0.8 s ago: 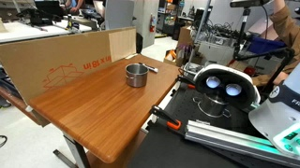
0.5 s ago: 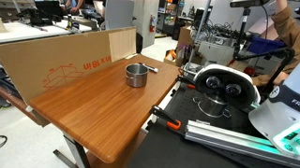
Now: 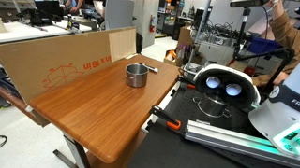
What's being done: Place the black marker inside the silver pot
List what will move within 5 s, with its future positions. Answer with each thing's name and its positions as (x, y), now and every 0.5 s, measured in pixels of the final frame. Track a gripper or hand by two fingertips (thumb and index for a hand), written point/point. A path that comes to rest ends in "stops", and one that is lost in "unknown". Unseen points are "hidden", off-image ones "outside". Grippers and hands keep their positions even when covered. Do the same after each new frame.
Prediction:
operator's hand with controller: (272, 1)/(266, 2) (267, 7)/(262, 9) (262, 15)/(256, 18) (258, 26)/(252, 30) (257, 34)/(251, 38) (258, 41)/(252, 45) (259, 46)/(253, 50) (259, 49)/(252, 52) (259, 49)/(252, 53) (260, 43)/(254, 47) (265, 33)/(259, 35)
gripper: (177, 1)/(173, 6) (174, 13)/(171, 18) (169, 24)/(166, 28) (162, 32)/(159, 36) (157, 43)/(154, 47) (154, 51)/(151, 55) (152, 58)/(148, 62) (152, 63)/(147, 66) (151, 64)/(149, 66) (149, 65)/(148, 66) (143, 62)/(142, 63)

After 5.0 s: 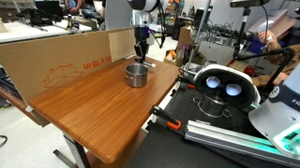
black and white marker: (145, 63) (139, 59) (137, 58) (135, 57) (134, 58) (133, 58) (132, 61) (131, 66) (131, 69) stops
operator's hand with controller: (265, 33)/(259, 35) (269, 24)/(262, 25) (273, 19)/(266, 21) (276, 15)/(270, 18) (276, 18)/(269, 20) (275, 21)/(267, 23) (272, 27)/(264, 28) (270, 31)/(262, 32) (270, 30)/(261, 32) (272, 26)/(263, 27) (275, 15)/(267, 18)
gripper: (143, 62)/(142, 63) (137, 59)/(136, 60) (135, 54)/(134, 55) (133, 56)/(131, 57) (131, 56)/(130, 58) (131, 56)/(130, 58) (129, 59)/(127, 61) (128, 64)/(127, 66) (130, 62)/(126, 68) (131, 60)/(125, 68) (132, 58)/(127, 66)

